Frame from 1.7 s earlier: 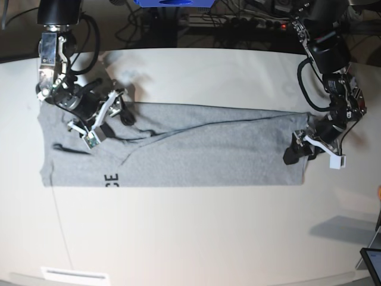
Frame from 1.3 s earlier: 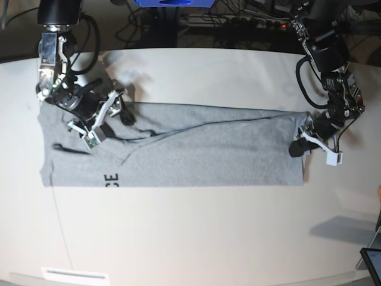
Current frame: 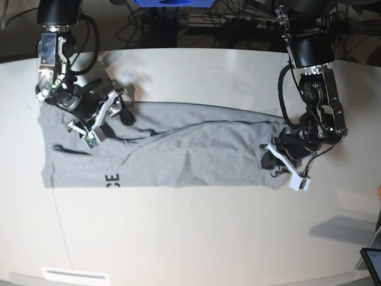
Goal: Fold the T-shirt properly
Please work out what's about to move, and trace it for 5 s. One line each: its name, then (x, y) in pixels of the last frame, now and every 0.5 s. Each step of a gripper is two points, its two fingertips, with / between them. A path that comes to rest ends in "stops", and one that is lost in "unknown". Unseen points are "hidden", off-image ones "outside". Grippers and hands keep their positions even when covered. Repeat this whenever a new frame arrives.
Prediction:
grey T-shirt: (164, 145) (157, 144) (150, 143) (146, 143) (144, 143) stops
robot's left gripper: (263, 161)/(262, 161) (243, 164)/(241, 164) (213, 155)/(211, 155) (200, 148)/(199, 148) (191, 150)/(182, 148) (184, 163)/(171, 161) (209, 146)/(195, 141) (258, 145)/(241, 138) (325, 113)/(309, 111) (325, 106)/(309, 104) (324, 102)/(308, 100)
robot's right gripper: (128, 124)/(111, 133) (128, 124)/(111, 133) (128, 124)/(111, 133) (128, 124)/(111, 133) (128, 124)/(111, 133) (128, 124)/(111, 133) (128, 124)/(111, 133) (127, 133)/(108, 145) (164, 153)/(146, 169) (182, 156)/(166, 167) (189, 160)/(173, 169)

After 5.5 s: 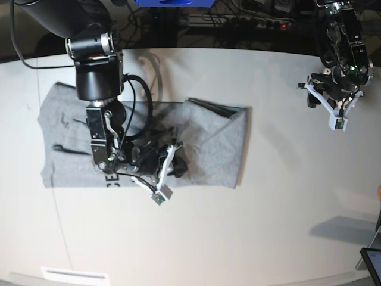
robot's left gripper: (324, 102)/(307, 100) (324, 102)/(307, 100) (323, 99)/(307, 97) (323, 101)/(307, 99) (323, 101)/(307, 99) (323, 103)/(307, 102) (301, 133)/(284, 130) (322, 103)/(306, 97) (319, 112)/(312, 109) (321, 121)/(314, 119) (321, 120)/(314, 118)
robot's right gripper: (183, 170)/(182, 170) (182, 178)/(182, 179) (178, 186)/(177, 186) (175, 186)/(174, 187) (177, 173)/(173, 174) (176, 179)/(159, 187) (173, 134)/(156, 145) (191, 119)/(172, 127) (189, 109)/(170, 116) (187, 108)/(171, 113) (194, 108)/(180, 113)

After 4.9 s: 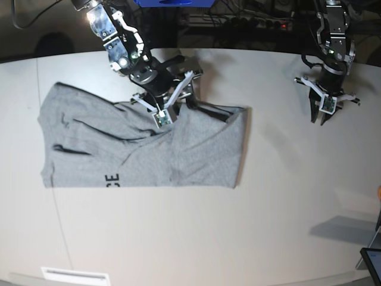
robot's left gripper: (321, 121)/(314, 118) (321, 120)/(314, 118) (321, 119)/(314, 117) (321, 118)/(315, 116) (321, 119)/(315, 117) (321, 119)/(314, 117) (279, 156)/(271, 153) (231, 148)/(224, 144) (245, 135)/(239, 131) (258, 154)/(251, 150) (251, 168)/(243, 165)
robot's right gripper: (193, 107)/(178, 112) (186, 113)/(185, 113) (174, 123)/(173, 123) (164, 121)/(163, 122) (171, 115)/(170, 115) (173, 110)/(163, 111) (185, 124)/(173, 126) (202, 113)/(190, 117) (196, 107)/(184, 110) (199, 112)/(188, 116) (125, 154)/(113, 153)

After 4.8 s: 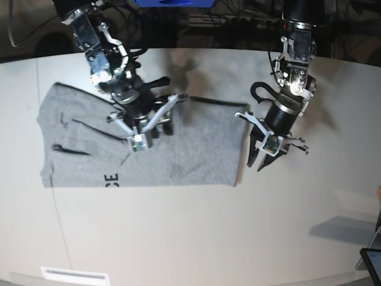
robot's left gripper: (258, 165)/(250, 161) (252, 161)/(244, 158) (280, 155)/(272, 152) (295, 138)/(287, 136) (295, 138)/(288, 135) (295, 130)/(288, 128) stops
robot's right gripper: (171, 132)/(159, 135) (77, 159)/(71, 154) (49, 136)/(43, 125) (62, 123)/(57, 113) (83, 124)/(68, 122) (58, 124)/(45, 117) (65, 115)/(52, 107) (64, 104)/(52, 96) (61, 103)/(55, 98) (77, 106)/(70, 102) (65, 108)/(64, 108)

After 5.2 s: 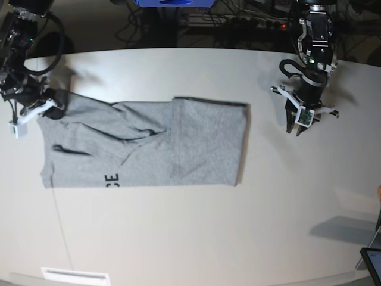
robot's left gripper: (297, 131)/(290, 128) (296, 124)/(289, 122) (308, 123)/(301, 121) (310, 122)/(303, 120) (310, 122)/(303, 120) (308, 122)/(301, 120) (308, 121)/(302, 120) (308, 120)/(302, 118) (295, 139)/(288, 137) (275, 148)/(268, 146) (277, 148)/(270, 145)
robot's right gripper: (59, 116)/(59, 115) (61, 136)/(61, 135) (57, 140)/(56, 140) (55, 142)/(54, 142) (52, 155)/(42, 151) (60, 140)/(60, 140) (68, 139)/(68, 139) (73, 137)/(73, 137) (35, 163)/(30, 162) (26, 151)/(13, 147) (40, 146)/(22, 141)

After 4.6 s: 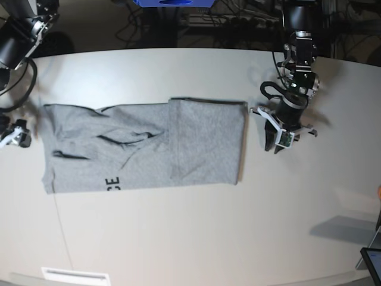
grey T-shirt: (143, 145) (143, 145) (143, 145) (143, 145) (143, 145) (144, 145) (144, 144) (141, 145) (138, 145) (141, 144) (152, 144)
robot's left gripper: (274, 148)/(267, 146) (277, 148)/(270, 145) (278, 146)/(271, 143) (278, 144)/(271, 142) (278, 144)/(272, 142) (275, 145)/(269, 143) (254, 147)/(247, 144) (240, 145)/(234, 142) (226, 146)/(220, 142) (230, 146)/(223, 142) (230, 146)/(223, 142)
robot's right gripper: (27, 146)/(14, 143) (39, 148)/(23, 142) (45, 154)/(31, 146) (55, 157)/(43, 149) (65, 156)/(53, 149) (70, 150)/(64, 146) (68, 147)/(67, 147) (60, 158)/(58, 158) (63, 161)/(62, 161) (81, 165)/(79, 165) (120, 159)/(119, 160)

